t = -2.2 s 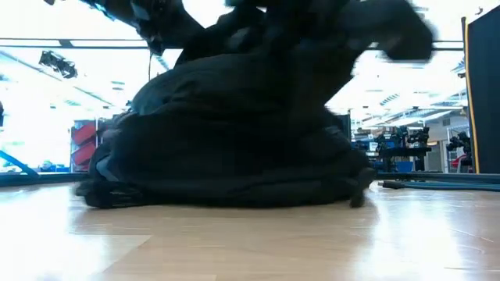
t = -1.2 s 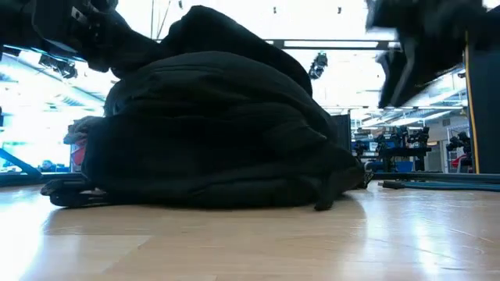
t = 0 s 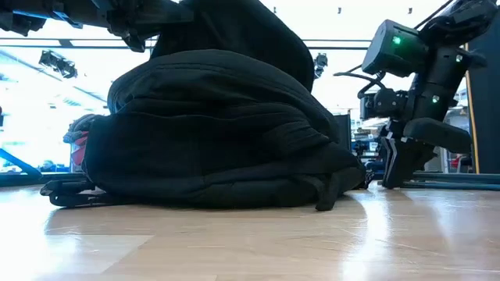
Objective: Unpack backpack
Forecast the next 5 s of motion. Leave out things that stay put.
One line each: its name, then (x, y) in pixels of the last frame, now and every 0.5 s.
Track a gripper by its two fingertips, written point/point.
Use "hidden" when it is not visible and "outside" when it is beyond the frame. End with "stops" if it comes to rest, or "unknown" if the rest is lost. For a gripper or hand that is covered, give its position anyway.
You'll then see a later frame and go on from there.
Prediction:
black braided cable: (441, 185) (412, 82) (369, 18) (306, 13) (301, 20) (312, 27) (317, 56) (330, 94) (340, 126) (341, 128) (343, 110)
robot's left gripper: (196, 17)/(196, 17) (196, 18)/(196, 18) (199, 15)/(199, 15) (200, 6)/(200, 6) (198, 10)/(198, 10) (197, 9)/(197, 9) (198, 4)/(198, 4) (200, 1)/(200, 1) (201, 23)/(201, 23) (198, 21)/(198, 21) (195, 18)/(195, 18)
robot's right gripper: (388, 186)/(388, 186) (334, 17)/(334, 17) outside outside outside outside outside outside outside outside outside

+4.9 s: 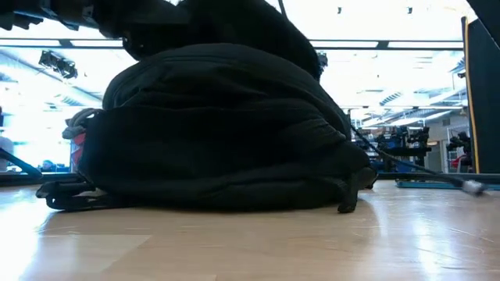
black braided cable: (344, 117) (340, 82) (341, 71) (343, 59) (326, 49) (274, 30) (203, 14) (168, 17) (164, 15) (181, 7) (191, 5)
robot's left gripper: (194, 20)/(194, 20) outside outside outside (292, 17)/(314, 3) outside outside outside outside outside outside

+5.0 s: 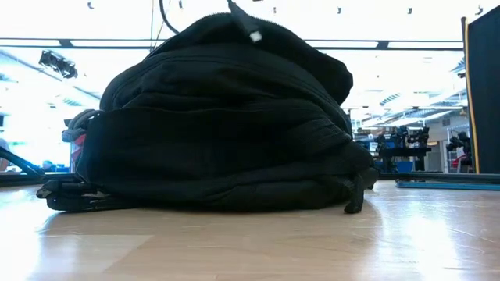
black braided cable: (191, 5) (191, 5) (194, 7) (197, 8) (202, 7) (207, 7) (205, 6) (200, 4) (180, 2) (185, 4) hidden

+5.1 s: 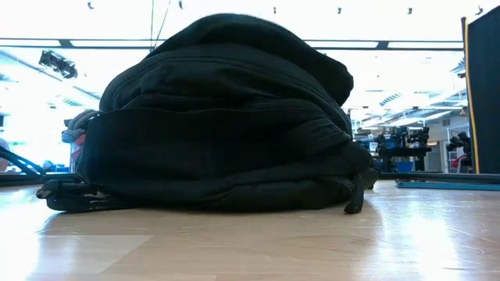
black backpack: (223, 125) (223, 125) (223, 126) (228, 123) (239, 116) (246, 117) (245, 118) (239, 119) (234, 120) (229, 121) (215, 122)
robot's left gripper: outside outside (221, 19)/(223, 10) (244, 52)/(247, 53) outside outside outside outside outside (230, 7)/(230, 7) (192, 58)/(192, 58)
robot's right gripper: outside outside outside outside outside (268, 80)/(268, 80) (279, 85)/(274, 86) (368, 7)/(337, 26) (415, 127)/(403, 125) (405, 163)/(408, 160) (406, 163)/(407, 161)

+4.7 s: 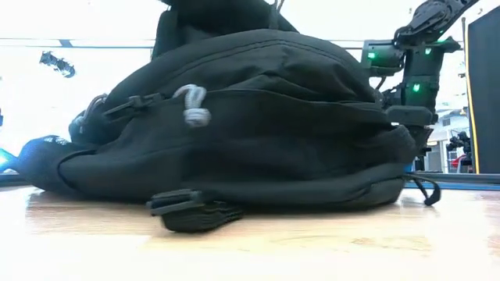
black backpack: (227, 122) (207, 122) (191, 122) (191, 122) (191, 122) (191, 122) (191, 124) (191, 127) stops
blue smartphone: (452, 185) (452, 185) (451, 185) (449, 187) (447, 190) (445, 191) (444, 192) (443, 199) (458, 210) (449, 214) (426, 217)
robot's left gripper: (220, 26)/(220, 26) (174, 65)/(174, 65) (191, 23)/(197, 19) outside outside outside (362, 16)/(388, 15) (348, 51)/(371, 55) (353, 63)/(373, 67) (382, 84)/(403, 104) (375, 127)/(368, 163)
robot's right gripper: (405, 163)/(408, 161) (405, 163)/(406, 161) (405, 163)/(407, 161) (438, 179)/(439, 180) (445, 178)/(443, 183) (436, 122)/(429, 132) (469, 187)/(470, 187) (466, 196)/(464, 198) (462, 158)/(455, 161) outside (461, 213)/(455, 214)

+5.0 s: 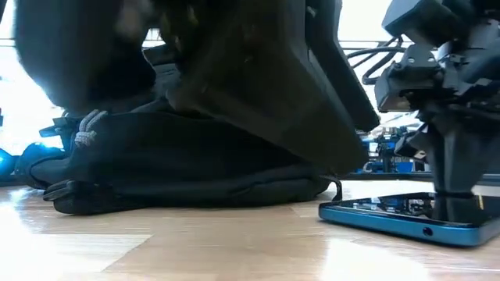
blue smartphone: (426, 217) (420, 218) (414, 220) (407, 218) (400, 219) (397, 220) (397, 220) (387, 221) (363, 223) (353, 222) (346, 220)
robot's left gripper: (375, 127)/(368, 163) (367, 132)/(364, 166) (348, 166)/(352, 198) (324, 162)/(329, 191) (304, 107)/(307, 118) (277, 150)/(259, 179) (306, 153)/(284, 188) (318, 168)/(294, 209) (330, 182)/(311, 227) (317, 139)/(310, 163) (291, 155)/(282, 177)
robot's right gripper: (461, 213)/(455, 214) (474, 207)/(468, 210) (490, 208)/(483, 211) outside (483, 168)/(475, 169) outside outside/(485, 183) outside/(435, 205) (481, 211)/(402, 176) (453, 169)/(379, 151) outside/(373, 210)

